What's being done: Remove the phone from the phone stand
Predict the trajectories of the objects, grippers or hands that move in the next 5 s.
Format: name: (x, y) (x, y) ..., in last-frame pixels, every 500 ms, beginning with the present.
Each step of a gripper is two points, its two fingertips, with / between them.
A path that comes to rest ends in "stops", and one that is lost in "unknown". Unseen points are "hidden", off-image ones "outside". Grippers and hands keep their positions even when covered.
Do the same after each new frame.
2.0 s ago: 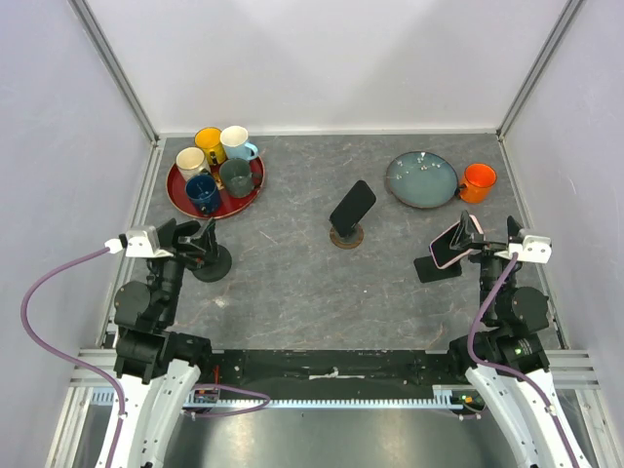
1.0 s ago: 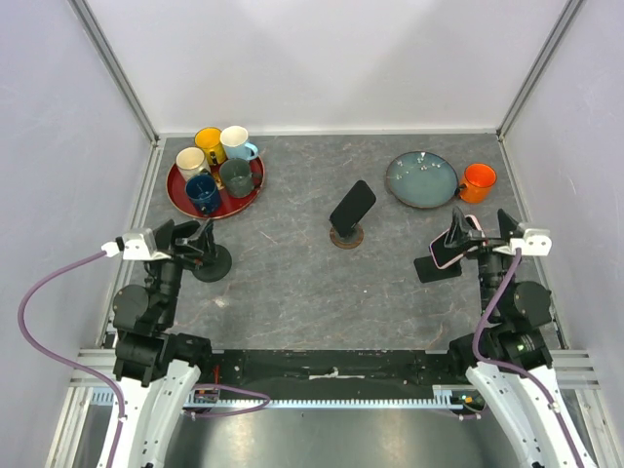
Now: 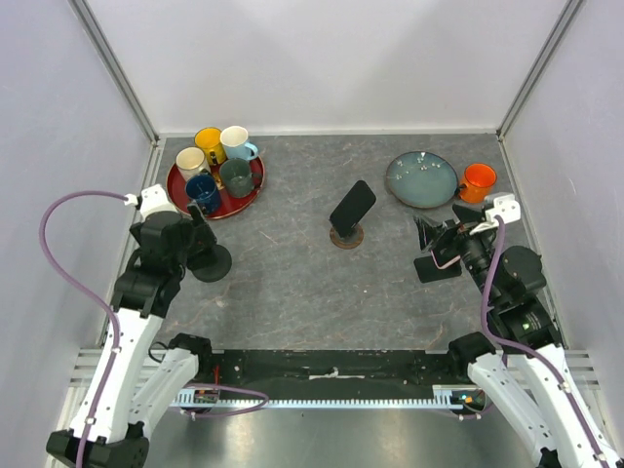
black phone stand with round black base: (208, 254) (208, 254) (208, 254) (235, 262) (297, 276) (325, 283) stops
black phone: (200, 241) (200, 241) (200, 241) (222, 247) (280, 261) (315, 270) stops
robot's left gripper: (170, 240)/(204, 225) (165, 238)/(199, 225) (170, 237)/(200, 227) (194, 236)/(224, 231) (272, 238)/(296, 250) (314, 248)/(336, 269) (313, 246)/(336, 270) (310, 228)/(337, 252) (265, 245)/(296, 257) (250, 261)/(275, 269) (275, 270)/(299, 285)
robot's right gripper: (416, 213)/(452, 205) (420, 215)/(456, 207) (420, 216)/(456, 208) (419, 217)/(456, 209) (409, 221)/(444, 209) (403, 224)/(436, 210) (399, 223)/(431, 209) (395, 221)/(426, 206) (373, 220)/(399, 206) (320, 255)/(341, 237) (311, 266)/(326, 256)

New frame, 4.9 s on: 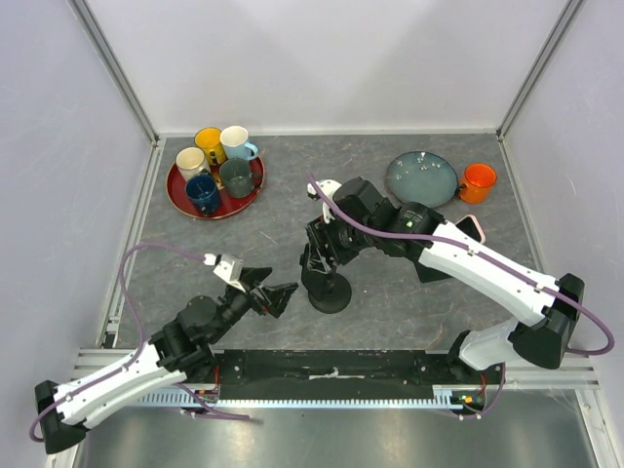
black phone stand with round black base: (329, 282) (327, 282) (341, 275) (343, 274) (343, 274) (350, 272) (353, 271) (342, 277) stops
black phone: (315, 270) (315, 268) (330, 262) (332, 260) (332, 261) (337, 261) (339, 260) (331, 261) stops
robot's left gripper: (272, 269)/(296, 283) (292, 280)/(313, 300) (297, 281)/(316, 295) (304, 290)/(317, 291) (324, 288)/(327, 288) (334, 285)/(334, 285) (336, 284)/(336, 284) (305, 280)/(323, 283) (307, 249)/(330, 268) (327, 245)/(351, 272) (332, 243)/(356, 267)
robot's right gripper: (310, 266)/(327, 255) (320, 256)/(321, 255) (341, 250)/(342, 249) (341, 250)/(342, 249) (340, 250)/(341, 250) (341, 250)/(343, 249) (344, 249)/(346, 248) (342, 251)/(343, 250) (338, 254)/(339, 253) stops

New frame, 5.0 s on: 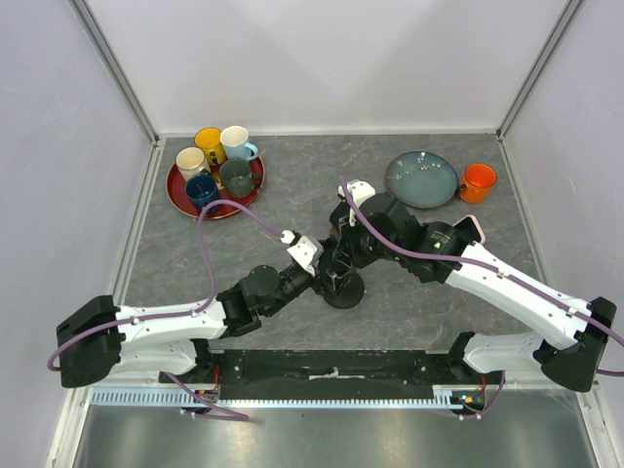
black phone stand with round black base: (341, 278) (344, 281) (344, 282) (347, 283) (355, 287) (348, 288) (329, 279) stops
black phone: (331, 261) (334, 265) (335, 266) (338, 268) (345, 271) (340, 272) (324, 265) (326, 261) (325, 262) (319, 261) (319, 259)
robot's left gripper: (332, 243)/(356, 267) (333, 247)/(358, 270) (333, 249)/(359, 273) (335, 249)/(363, 272) (341, 251)/(369, 274) (333, 253)/(363, 275) (303, 263)/(330, 285) (291, 277)/(317, 295) (301, 278)/(326, 297) (299, 264)/(327, 280) (300, 247)/(334, 261)
robot's right gripper: (337, 254)/(339, 254) (339, 257)/(341, 256) (340, 257)/(341, 256) (343, 255)/(345, 255) (349, 257)/(351, 256) (344, 259)/(345, 258) (336, 250)/(338, 249) (338, 243)/(340, 242) (333, 248)/(335, 247) (312, 246)/(335, 232) (350, 246)/(380, 231)

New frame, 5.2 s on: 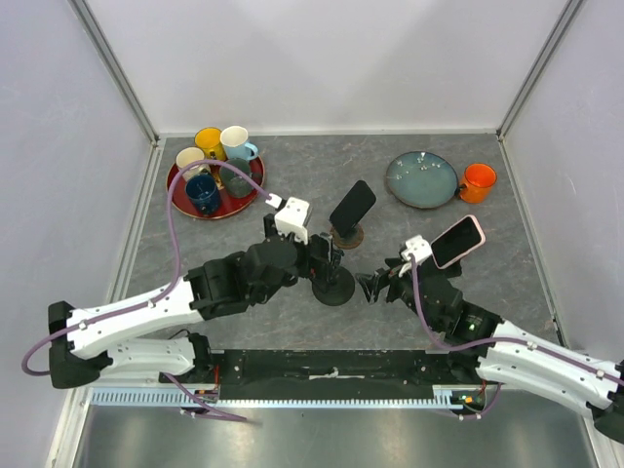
black phone stand with round black base: (331, 275) (331, 275) (331, 275) (331, 275) (331, 275) (325, 275) (312, 274) (299, 272) (287, 274) (278, 277) (269, 280)
black phone: (320, 258) (319, 258) (320, 259) (320, 259) (321, 259) (315, 260) (304, 258) (291, 256) (281, 258) (271, 262) (260, 265)
robot's left gripper: (301, 237)/(336, 250) (310, 235)/(343, 250) (310, 232)/(343, 246) (310, 231)/(342, 247) (313, 237)/(342, 258) (312, 236)/(336, 254) (297, 234)/(322, 252) (279, 228)/(306, 243) (269, 233)/(297, 246) (261, 237)/(289, 250) (250, 237)/(279, 250)
robot's right gripper: (357, 274)/(384, 260) (341, 290)/(361, 272) (325, 284)/(342, 269) (326, 280)/(335, 273) (328, 279)/(332, 276) (322, 279)/(326, 275) (309, 280)/(313, 276) (299, 276)/(303, 272) (285, 280)/(288, 276) (278, 285)/(282, 281) (270, 285)/(273, 281)

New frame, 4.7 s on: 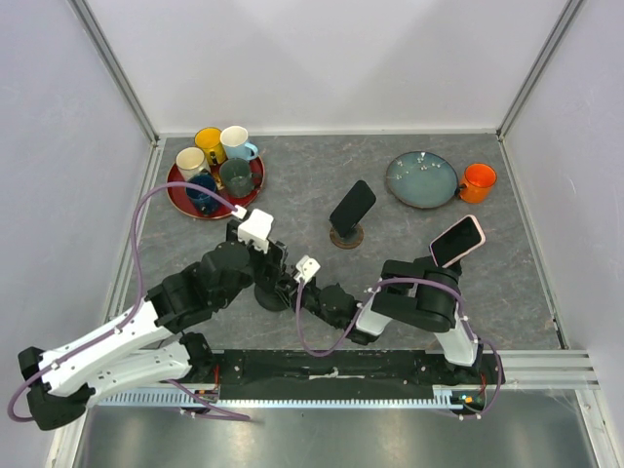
black phone stand with round black base: (273, 280) (265, 281) (263, 280) (258, 278) (259, 278) (277, 279) (290, 276) (302, 291) (311, 299) (311, 301) (307, 297)
black phone: (266, 264) (255, 265) (253, 264) (249, 262) (252, 261) (259, 261) (265, 260) (281, 269) (291, 276) (293, 279) (287, 278)
robot's left gripper: (257, 237)/(285, 250) (245, 238)/(274, 251) (242, 240)/(271, 253) (237, 238)/(266, 251) (240, 237)/(270, 250) (255, 244)/(283, 255) (261, 239)/(288, 251) (284, 247)/(307, 265) (299, 255)/(317, 278) (300, 257)/(317, 281) (292, 254)/(310, 278)
robot's right gripper: (274, 286)/(277, 282) (267, 285)/(270, 281) (265, 285)/(269, 281) (259, 283)/(262, 279) (260, 282)/(264, 278) (283, 284)/(287, 280) (297, 288)/(314, 273) (310, 284)/(323, 265) (304, 302)/(310, 279) (303, 301)/(305, 292) (296, 298)/(297, 289)

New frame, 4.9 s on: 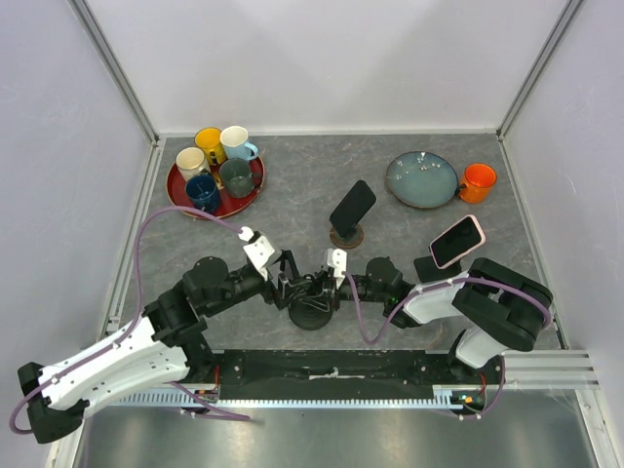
black phone stand with round black base: (306, 297) (310, 297) (312, 296) (315, 288) (315, 288) (315, 287) (314, 285) (313, 283) (302, 280) (307, 284) (310, 286)
black phone: (288, 277) (283, 284) (281, 284) (289, 256) (291, 257) (290, 257) (288, 255) (286, 253) (283, 250) (294, 256) (298, 258)
robot's left gripper: (293, 254)/(311, 279) (280, 255)/(300, 276) (269, 257)/(290, 275) (235, 198)/(235, 198) (271, 220)/(296, 229) (281, 238)/(303, 243) (288, 240)/(292, 240) (277, 228)/(281, 228) (282, 234)/(285, 234) (300, 246)/(303, 248) (302, 246)/(305, 248)
robot's right gripper: (297, 298)/(298, 289) (294, 296)/(296, 288) (294, 293)/(296, 285) (300, 283)/(303, 276) (301, 283)/(304, 276) (301, 283)/(304, 276) (301, 283)/(304, 276) (295, 276)/(299, 269) (295, 290)/(304, 273) (296, 285)/(309, 260) (297, 274)/(300, 267)

